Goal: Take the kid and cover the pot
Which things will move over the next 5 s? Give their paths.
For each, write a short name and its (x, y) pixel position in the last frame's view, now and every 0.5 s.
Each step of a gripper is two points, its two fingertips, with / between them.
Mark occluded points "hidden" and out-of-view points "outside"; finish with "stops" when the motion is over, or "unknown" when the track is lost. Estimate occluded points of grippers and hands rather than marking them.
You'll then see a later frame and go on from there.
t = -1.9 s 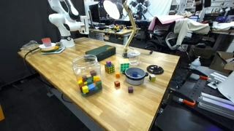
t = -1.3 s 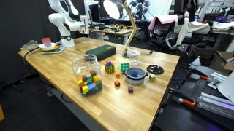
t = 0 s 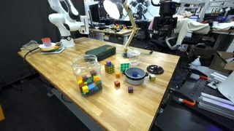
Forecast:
gripper: (168, 37)/(158, 38) (168, 37)/(157, 38) (169, 42)/(159, 44) (168, 51)/(158, 54) (166, 53)/(156, 56) (165, 53)/(155, 56) (164, 57)/(154, 60) (163, 62)/(153, 64) (162, 66)/(153, 68) (159, 67)/(154, 68) (158, 67)/(154, 67)

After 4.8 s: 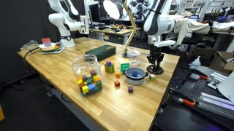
black pot lid: (155, 69) (156, 62) (151, 63) (145, 65) (138, 70) (138, 71) (136, 68) (135, 70) (135, 71) stops
gripper: (158, 67)/(155, 68) (158, 60)/(155, 61) (156, 54)/(153, 56) (148, 61)/(147, 63) (140, 66)/(139, 69) (140, 66)/(139, 69) (138, 64)/(137, 67) (137, 66)/(136, 68) (137, 68)/(136, 70) stops

